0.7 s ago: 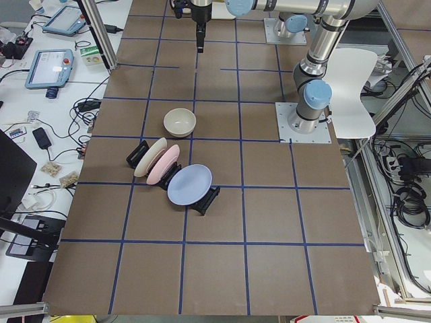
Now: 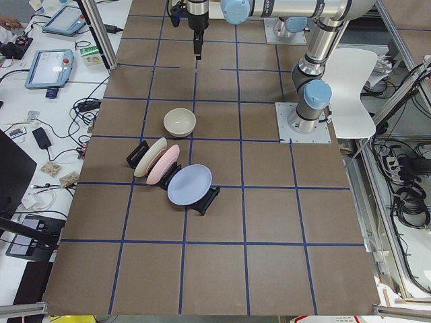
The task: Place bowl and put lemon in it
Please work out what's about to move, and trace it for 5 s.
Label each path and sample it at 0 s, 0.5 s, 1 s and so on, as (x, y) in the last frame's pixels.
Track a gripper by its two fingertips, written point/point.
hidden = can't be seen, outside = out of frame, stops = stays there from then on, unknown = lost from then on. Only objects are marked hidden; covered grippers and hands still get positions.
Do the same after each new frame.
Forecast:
cream bowl: (180, 122) (180, 122) (180, 122) (180, 122) (180, 122) (180, 121) (181, 101) (182, 82) (184, 62) (188, 59) (192, 59)
right gripper: (198, 60)/(198, 55) (191, 91)/(191, 85) (183, 121)/(183, 116) (179, 135)/(179, 130) (179, 136)/(179, 131) (178, 134)/(178, 131) (179, 114)/(179, 110) (181, 93)/(181, 90) (184, 73)/(184, 70) (187, 70)/(187, 67) (190, 71)/(190, 68)

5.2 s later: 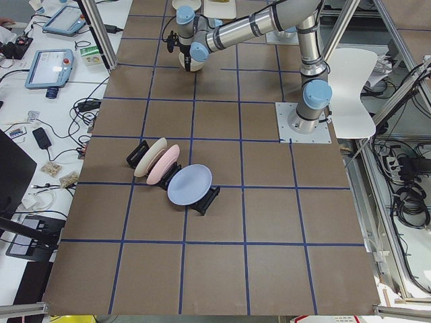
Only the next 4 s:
right gripper: (188, 71)/(188, 67) (193, 65)/(193, 61) (198, 58)/(198, 55) (201, 54)/(201, 50) stops
left gripper: outside outside outside (193, 56)/(193, 51) (193, 54)/(193, 49) (193, 52)/(193, 47) (197, 47)/(197, 43) outside outside

